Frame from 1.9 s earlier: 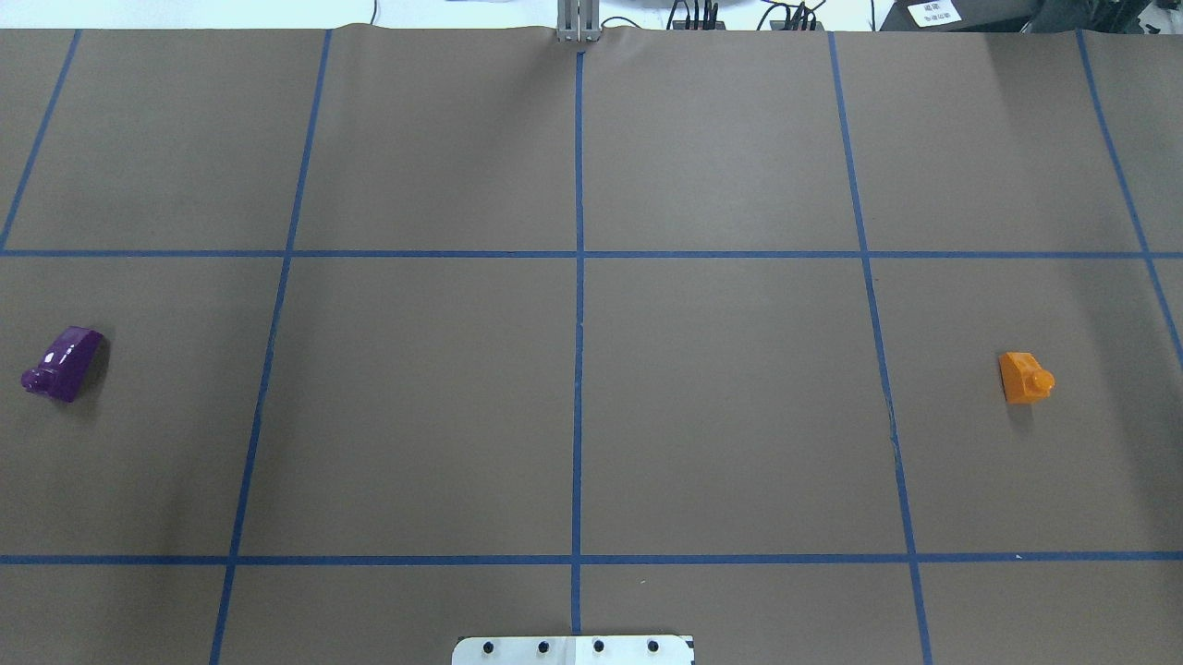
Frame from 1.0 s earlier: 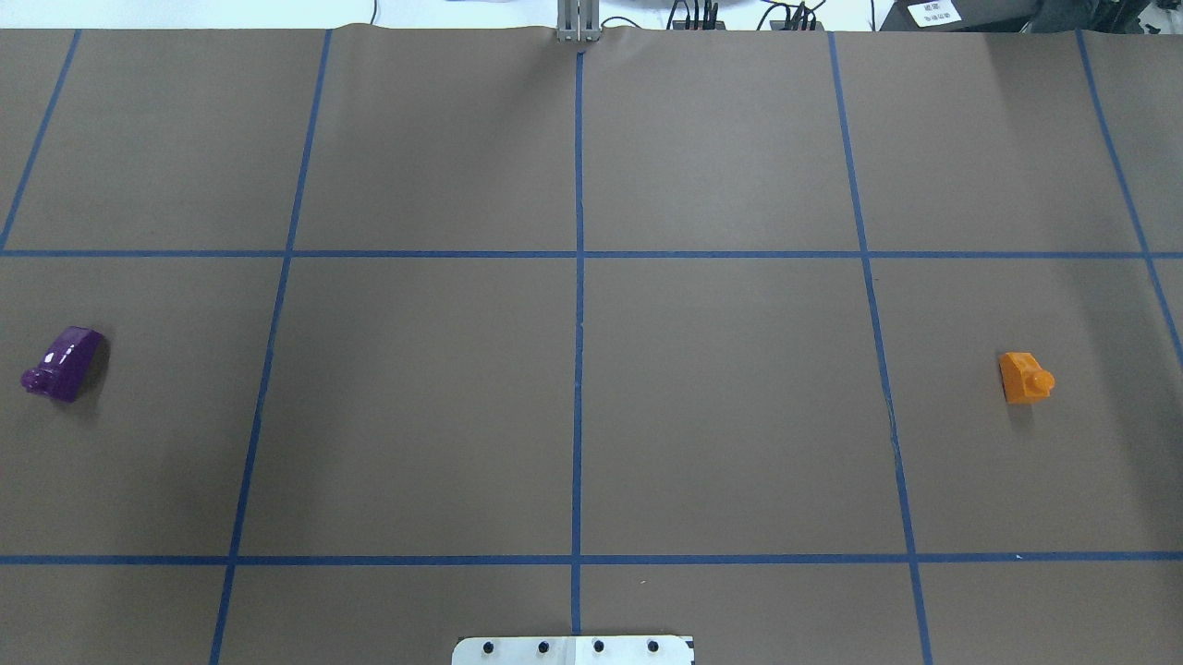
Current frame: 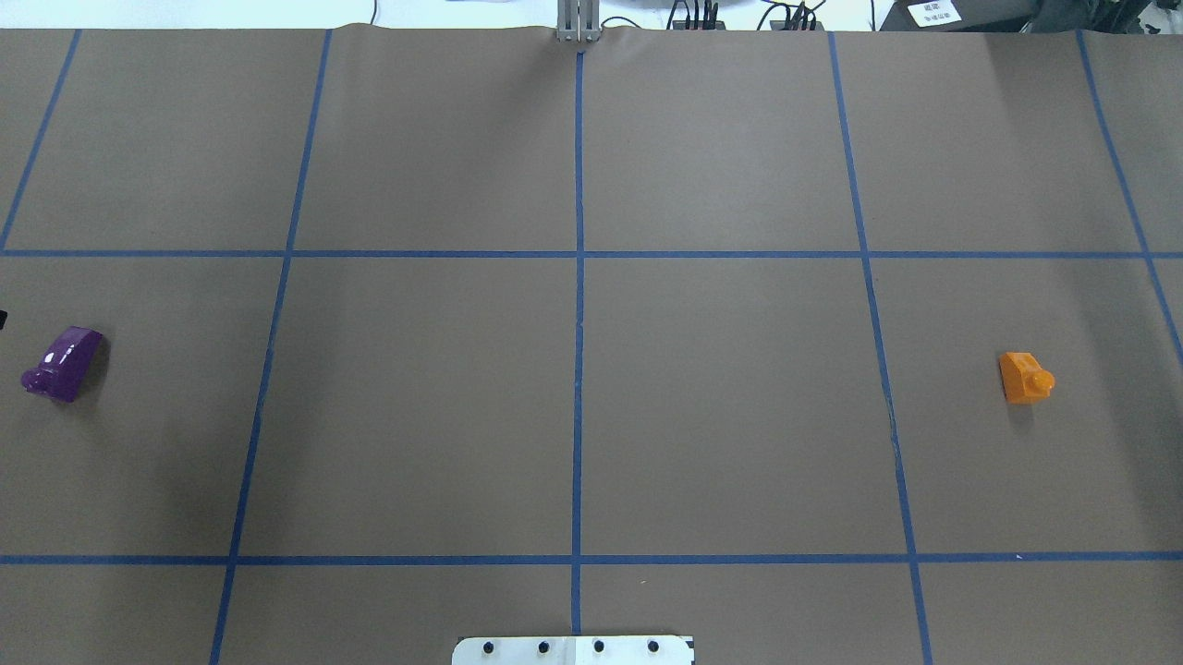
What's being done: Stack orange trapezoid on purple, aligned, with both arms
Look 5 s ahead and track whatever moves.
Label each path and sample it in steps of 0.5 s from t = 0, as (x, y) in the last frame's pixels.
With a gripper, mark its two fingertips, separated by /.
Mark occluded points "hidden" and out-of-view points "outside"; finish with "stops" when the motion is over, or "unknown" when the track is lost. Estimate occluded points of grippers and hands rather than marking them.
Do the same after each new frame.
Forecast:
purple trapezoid block: (65, 364) (65, 364) (65, 364) (88, 344) (117, 319) (188, 291) (355, 260) (511, 235) (559, 278) (578, 298) (580, 299)
robot's left gripper: outside outside/(58, 355) (11, 365)/(77, 373) (32, 368)/(72, 374) (61, 354)/(85, 358) (153, 281)/(177, 287) (332, 219)/(357, 226) (500, 237)/(524, 247) (554, 276)/(577, 285) (561, 299)/(583, 308) (558, 285)/(605, 304)

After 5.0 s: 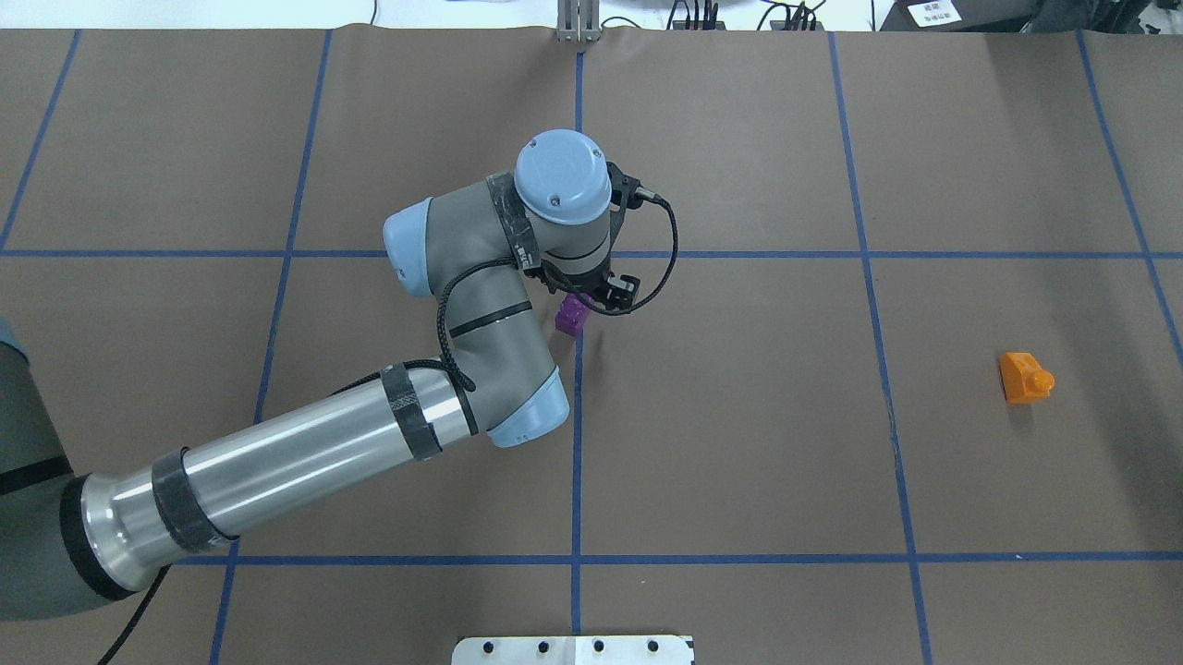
orange trapezoid block: (1026, 379) (1026, 379) (1026, 379) (1026, 379) (1026, 379) (1026, 379) (1026, 379) (1023, 377) (959, 344) (846, 288) (691, 267)
robot's left gripper: (560, 288)/(603, 305) (532, 231)/(594, 253) (489, 173)/(556, 188) (389, 137)/(463, 153) (332, 133)/(406, 150) (327, 134)/(402, 152) (327, 134)/(402, 152) (325, 136)/(400, 154) (309, 139)/(383, 157) (198, 132)/(271, 156) (32, 121)/(106, 152)
robot's right gripper: outside outside (1111, 250)/(1181, 252) (1026, 317)/(1094, 323) (1004, 365)/(1071, 367) (998, 380)/(1061, 380) (998, 382)/(1054, 382) (1000, 383)/(1039, 383) (980, 362)/(1004, 363) (863, 278)/(888, 281) (656, 260)/(683, 269)

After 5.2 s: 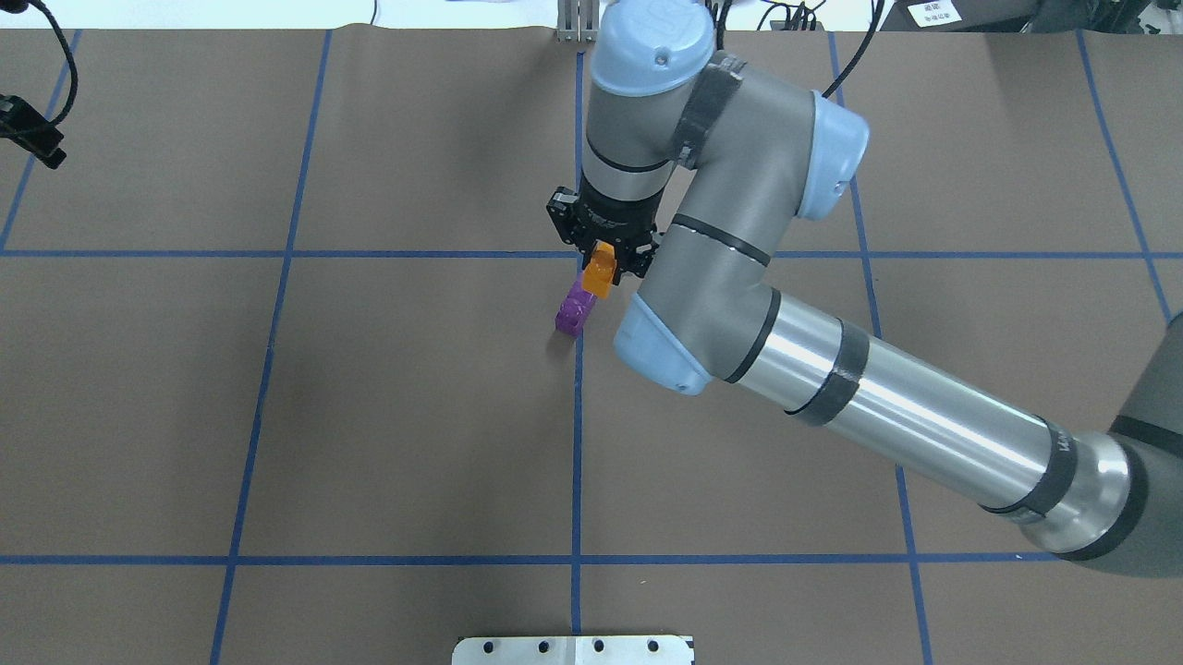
orange trapezoid block: (601, 268) (581, 293) (578, 296) stops
robot's left gripper: outside/(50, 158) outside/(29, 161) stops
robot's right gripper: (590, 268)/(616, 279) (570, 294)/(592, 307) (568, 293)/(590, 306) (566, 292)/(588, 305) (564, 291)/(586, 304) (564, 291)/(586, 304) (561, 294)/(582, 306) (561, 300)/(582, 312) (560, 299)/(582, 311) (557, 301)/(578, 312) (539, 290)/(586, 315)

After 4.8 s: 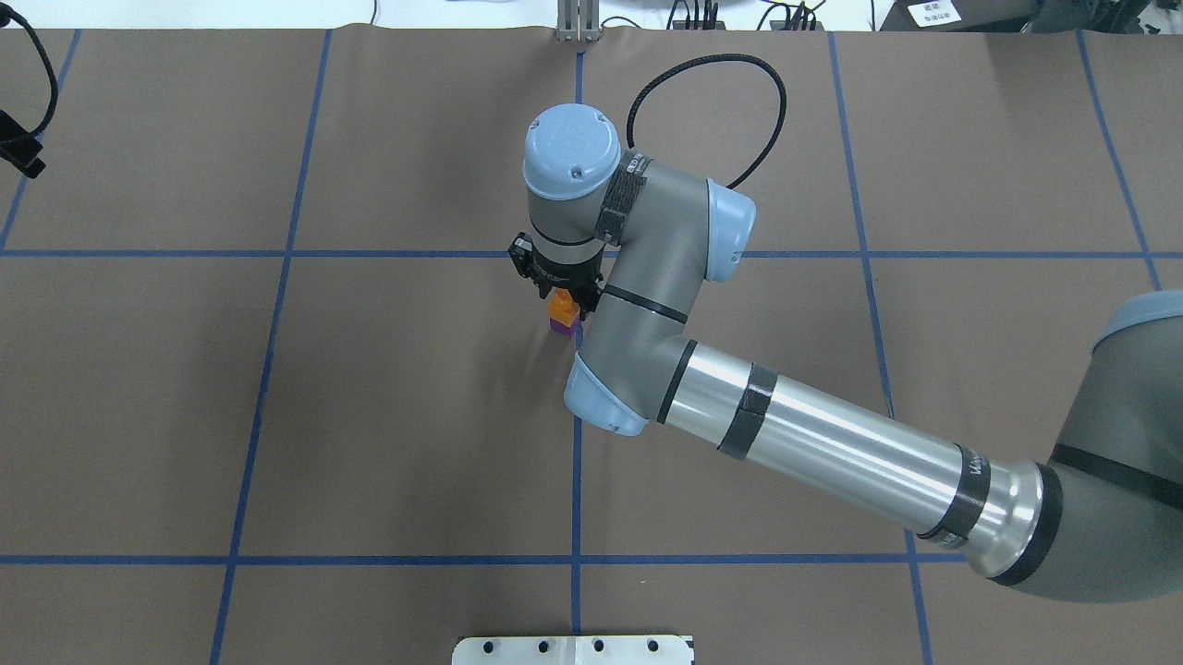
robot's left gripper: outside/(28, 168) outside/(24, 166) outside outside outside outside outside outside outside outside outside
robot's right gripper: (548, 296)/(581, 314) (526, 262)/(587, 297) (577, 191)/(652, 218) (781, 148)/(861, 159) (1045, 166)/(1123, 162) outside outside outside stops

